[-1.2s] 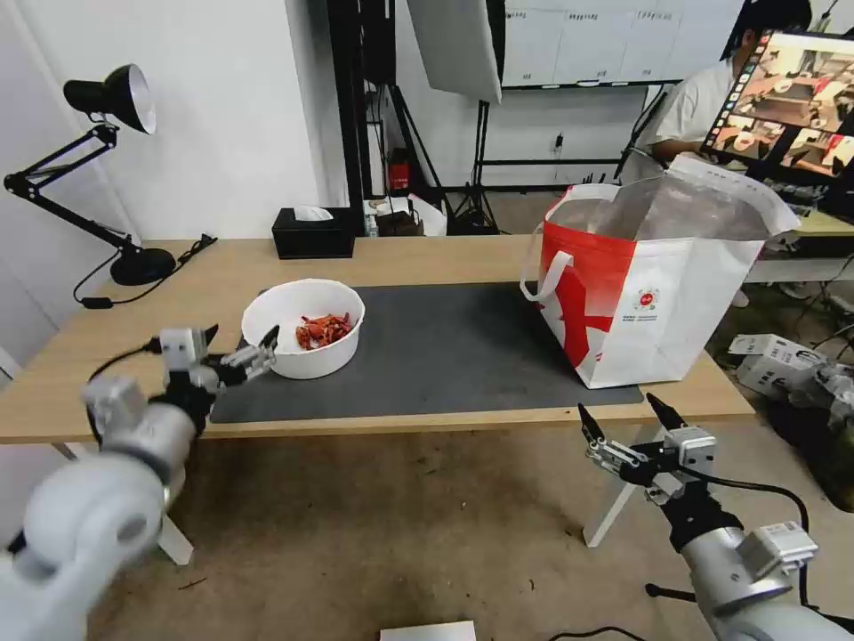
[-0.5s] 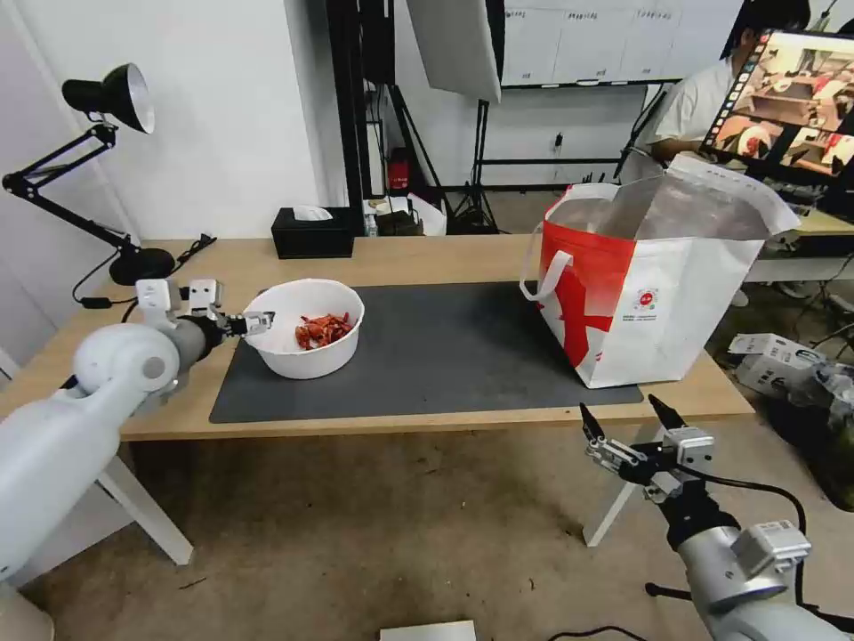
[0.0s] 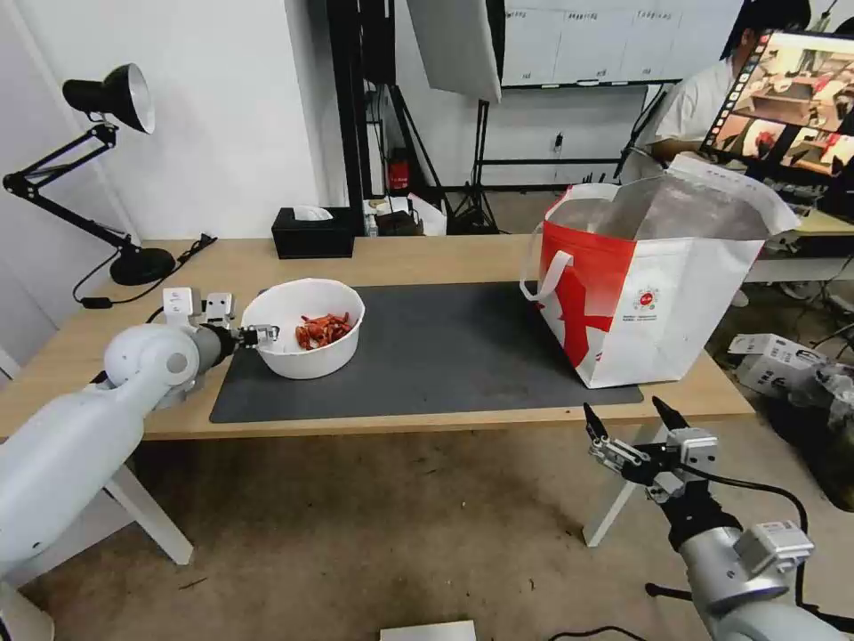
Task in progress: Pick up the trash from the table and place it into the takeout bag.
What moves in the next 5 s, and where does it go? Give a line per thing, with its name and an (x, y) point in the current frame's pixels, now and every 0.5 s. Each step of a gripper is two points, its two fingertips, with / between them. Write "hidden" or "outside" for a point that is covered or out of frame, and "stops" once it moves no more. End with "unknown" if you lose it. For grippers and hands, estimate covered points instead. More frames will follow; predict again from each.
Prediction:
white plastic bowl with red food scraps: (304, 329) (304, 331) (314, 334) (356, 280) (489, 189) (587, 157) (628, 143) (669, 188) (634, 222) (624, 242) hidden
robot's left gripper: (236, 329)/(277, 327) (254, 331)/(267, 330) (265, 322)/(265, 322) (300, 255)/(300, 255) (428, 156)/(428, 156) (509, 137)/(510, 136) (557, 114)/(557, 114) (592, 161)/(597, 161) (569, 172)/(613, 171) (559, 171)/(625, 171) (531, 162)/(598, 155)
robot's right gripper: (657, 401)/(588, 406) (657, 402)/(588, 406) (660, 403)/(591, 405) (660, 407)/(591, 409) (654, 408)/(586, 410) (652, 410)/(584, 411) (656, 412)/(587, 412) (652, 416)/(584, 414) stops

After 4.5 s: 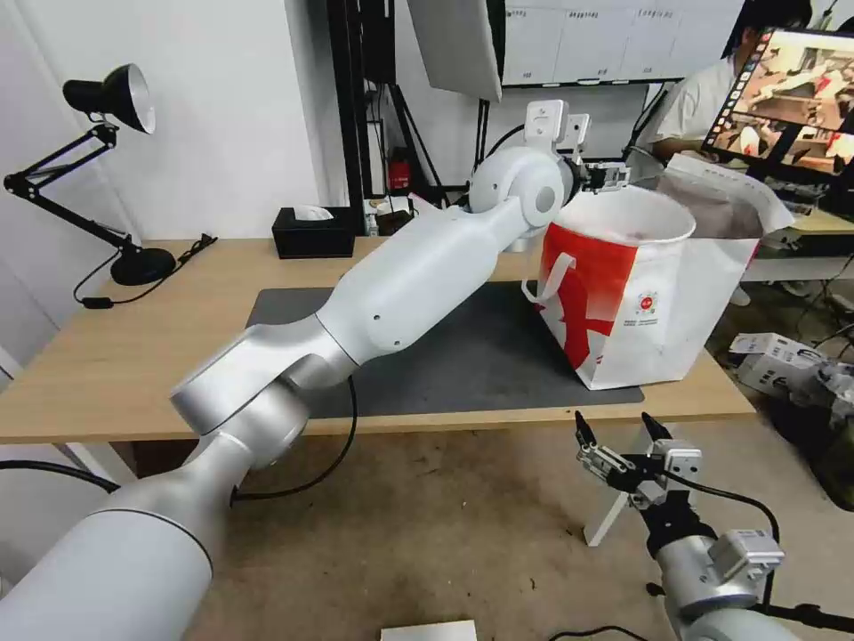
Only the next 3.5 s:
robot's left gripper: (559, 171)/(625, 171) (531, 162)/(598, 155) (366, 210)/(426, 204) (194, 341)/(266, 341) (185, 415)/(265, 404) stops
robot's right gripper: (646, 417)/(579, 414) (647, 417)/(580, 413) (651, 402)/(582, 401) (679, 387)/(605, 387) (704, 381)/(620, 384) stops

